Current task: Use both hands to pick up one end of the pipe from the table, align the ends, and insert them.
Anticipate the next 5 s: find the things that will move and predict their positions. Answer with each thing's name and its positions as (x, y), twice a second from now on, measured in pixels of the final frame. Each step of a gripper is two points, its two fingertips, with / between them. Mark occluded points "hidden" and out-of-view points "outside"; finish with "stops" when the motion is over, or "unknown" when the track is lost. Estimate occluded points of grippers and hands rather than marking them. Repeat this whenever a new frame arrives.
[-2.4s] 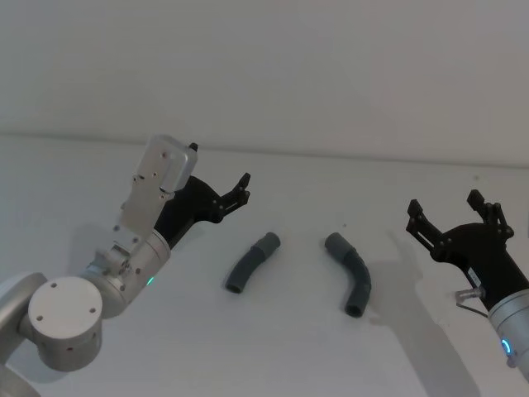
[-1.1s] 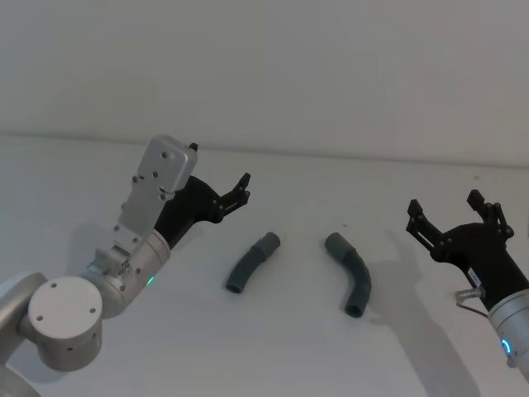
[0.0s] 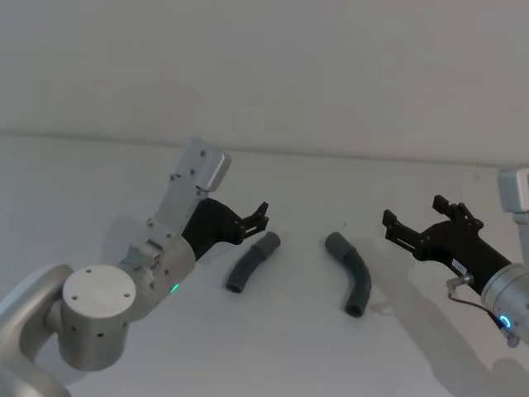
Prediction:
left gripper: (213, 178)/(265, 204) (225, 192)/(275, 217) (232, 214)/(282, 241) (227, 232)/(276, 258) (223, 232)/(271, 260) (225, 232)/(272, 260) (230, 234)/(277, 262) (230, 239)/(276, 267) (229, 243)/(275, 270) (230, 245)/(273, 270) (232, 246)/(271, 270)
right gripper: (387, 213)/(437, 198) (375, 225)/(423, 210) (360, 242)/(405, 227) (348, 261)/(392, 240) (341, 264)/(385, 245) (336, 267)/(381, 250) (336, 270)/(381, 254) (336, 270)/(381, 255) (336, 270)/(381, 256) (343, 271)/(375, 258) (350, 271)/(367, 260)

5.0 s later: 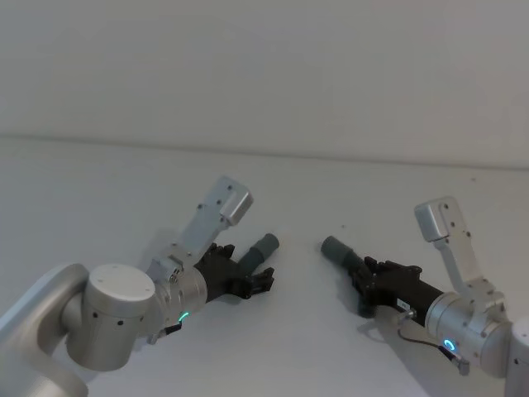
gray hose with white connector: (253, 260) (253, 260) (253, 260) (253, 260) (253, 260) (251, 258) (250, 258) (247, 248) (248, 224) (252, 204) (254, 202)
gray hose with wide socket: (357, 270) (359, 270) (359, 270) (359, 270) (359, 270) (359, 270) (359, 270) (365, 259) (381, 237) (407, 220) (426, 220)
left gripper: (232, 246)/(271, 270) (235, 248)/(270, 268) (236, 249)/(268, 267) (238, 250)/(266, 266) (240, 251)/(264, 265) (243, 252)/(262, 264) (243, 252)/(261, 263) (240, 242)/(256, 254) (243, 218)/(257, 231) (250, 196)/(259, 212) (256, 190)/(258, 209)
right gripper: (350, 271)/(367, 260) (355, 271)/(365, 261) (355, 271)/(365, 261) (355, 271)/(365, 261) (355, 271)/(365, 261) (355, 271)/(365, 261) (355, 271)/(366, 260) (360, 260)/(371, 248) (376, 237)/(387, 225) (401, 220)/(412, 207) (419, 221)/(430, 207)

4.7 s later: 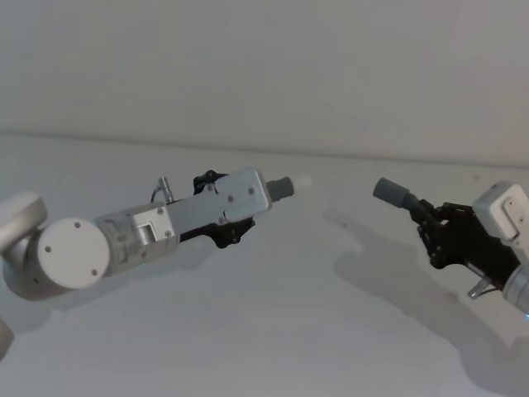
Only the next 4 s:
gray hose with white connector: (254, 198) (255, 204) (253, 210) stops
gray hose with wide socket: (419, 215) (431, 223) (418, 238) (397, 241) (378, 238) (365, 236) (360, 233) (357, 233) (355, 233)
left gripper: (253, 189)/(258, 206) (258, 191)/(259, 211) (258, 196)/(258, 220) (258, 198)/(257, 223) stops
right gripper: (412, 215)/(423, 202) (424, 225)/(434, 211) (410, 241)/(420, 227) (391, 245)/(400, 230) (371, 242)/(381, 228) (358, 240)/(367, 226) (354, 237)/(363, 223) (350, 237)/(359, 223) (348, 237)/(357, 223)

